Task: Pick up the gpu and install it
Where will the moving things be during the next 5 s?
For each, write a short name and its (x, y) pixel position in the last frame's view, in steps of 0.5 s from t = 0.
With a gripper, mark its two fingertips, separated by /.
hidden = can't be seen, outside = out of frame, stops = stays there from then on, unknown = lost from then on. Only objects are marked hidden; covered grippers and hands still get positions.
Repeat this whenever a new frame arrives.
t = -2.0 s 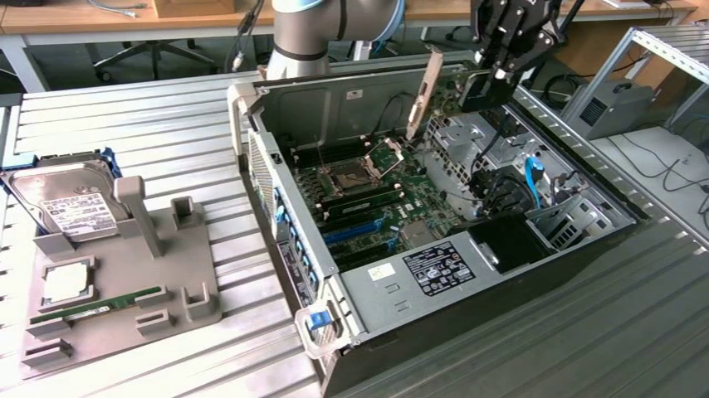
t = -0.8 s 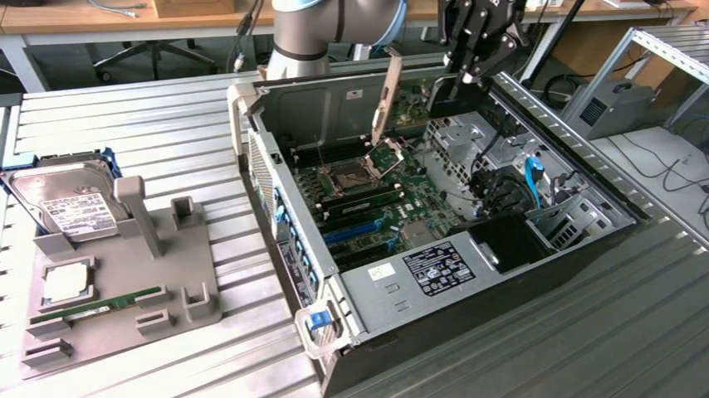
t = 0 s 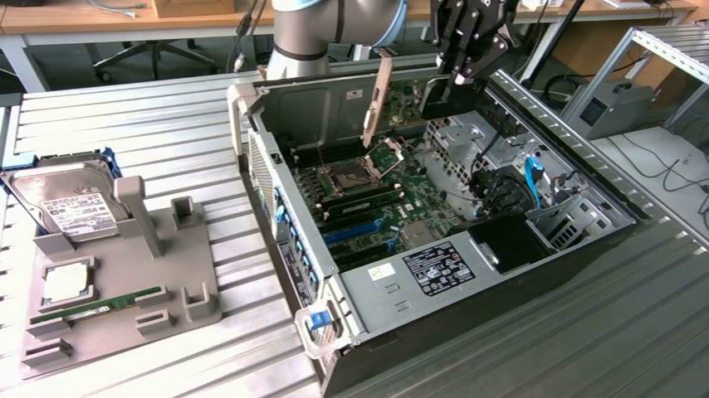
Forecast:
green graphics card with metal bracket: (421, 99) (418, 102) (415, 104) (415, 104) (414, 107) (413, 111) (412, 114) (411, 118) (410, 121) (408, 125) (407, 128)
gripper: (443, 84)/(451, 92) (440, 85)/(448, 94) (437, 90)/(445, 98) (437, 90)/(445, 98) (437, 90)/(445, 98) (436, 92)/(444, 100) (434, 97)/(441, 106) (431, 104)/(438, 113) (429, 109)/(436, 117) stops

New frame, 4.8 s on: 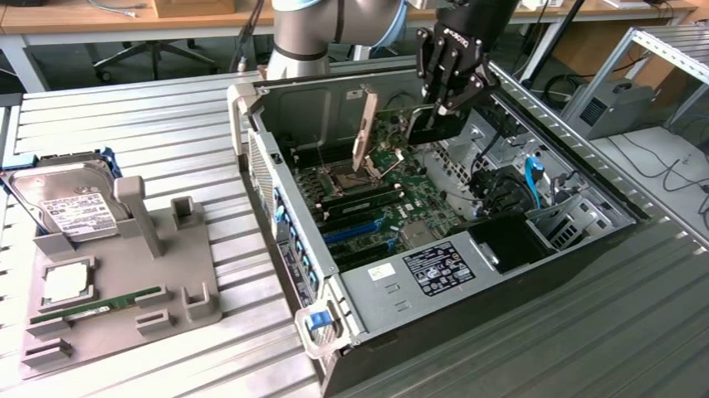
green graphics card with metal bracket: (408, 127) (406, 130) (405, 132) (403, 135) (401, 138) (399, 141) (397, 144) (395, 147) stops
gripper: (428, 112)/(435, 120) (427, 115)/(434, 123) (425, 118)/(432, 126) (423, 120)/(429, 128) (422, 122)/(429, 131) (421, 127)/(428, 136) (417, 130)/(424, 139) (415, 133)/(421, 142) stops

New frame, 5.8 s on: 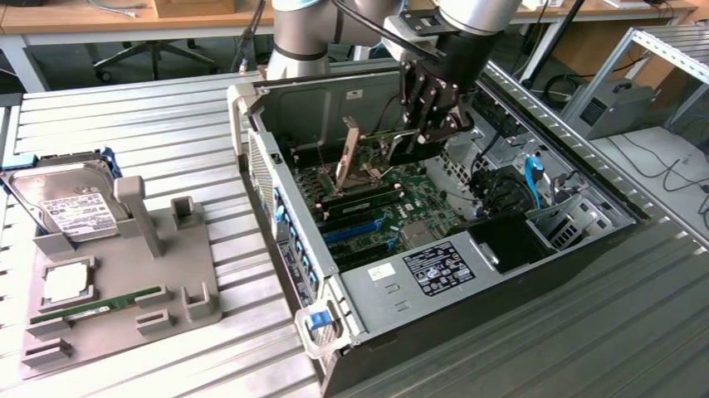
green graphics card with metal bracket: (390, 153) (391, 156) (392, 160) (392, 162) (391, 162) (390, 162) (389, 163) (386, 164) (384, 166) (383, 169) (381, 171)
gripper: (409, 136)/(415, 145) (410, 140)/(416, 149) (411, 144)/(417, 153) (411, 146)/(417, 156) (411, 146)/(417, 156) (411, 146)/(417, 156) (408, 147)/(414, 157) (405, 148)/(411, 157) (404, 151)/(410, 160) (402, 154)/(407, 164) (400, 157)/(406, 166)

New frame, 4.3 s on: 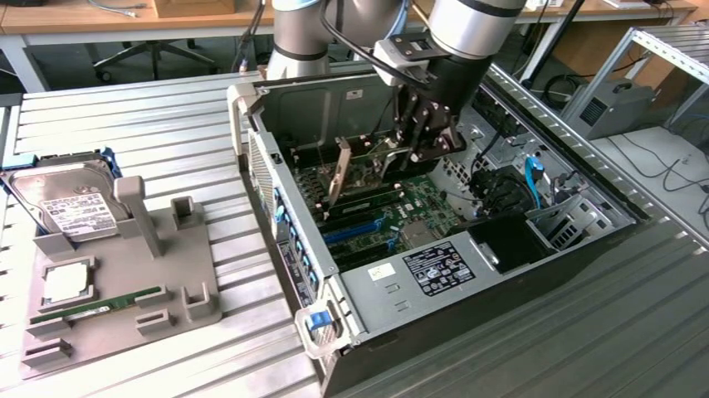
green graphics card with metal bracket: (383, 168) (382, 170) (380, 173) (378, 176) (377, 179) (376, 183) (374, 184) (371, 185) (369, 186) (369, 190) (367, 194)
gripper: (402, 153)/(408, 162) (401, 156)/(406, 165) (400, 157)/(406, 167) (398, 162)/(404, 171) (397, 165)/(402, 174) (394, 170)/(400, 179) (394, 170)/(400, 180) (393, 171)/(399, 180) (387, 172)/(392, 182) (387, 177)/(393, 187) (386, 179)/(392, 189)

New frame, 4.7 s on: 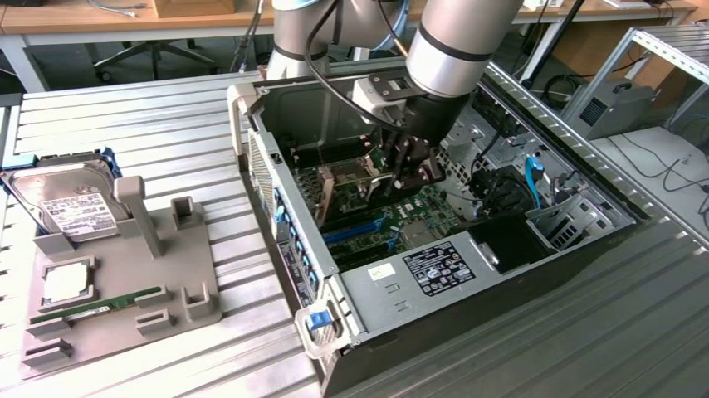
green graphics card with metal bracket: (369, 191) (366, 196) (363, 200) (361, 203) (359, 205) (358, 206) (356, 208) stops
gripper: (387, 177)/(393, 187) (385, 181)/(390, 190) (382, 186)/(387, 195) (377, 191)/(382, 201) (375, 194)/(380, 204) (375, 195)/(380, 204) (375, 196)/(380, 206) stops

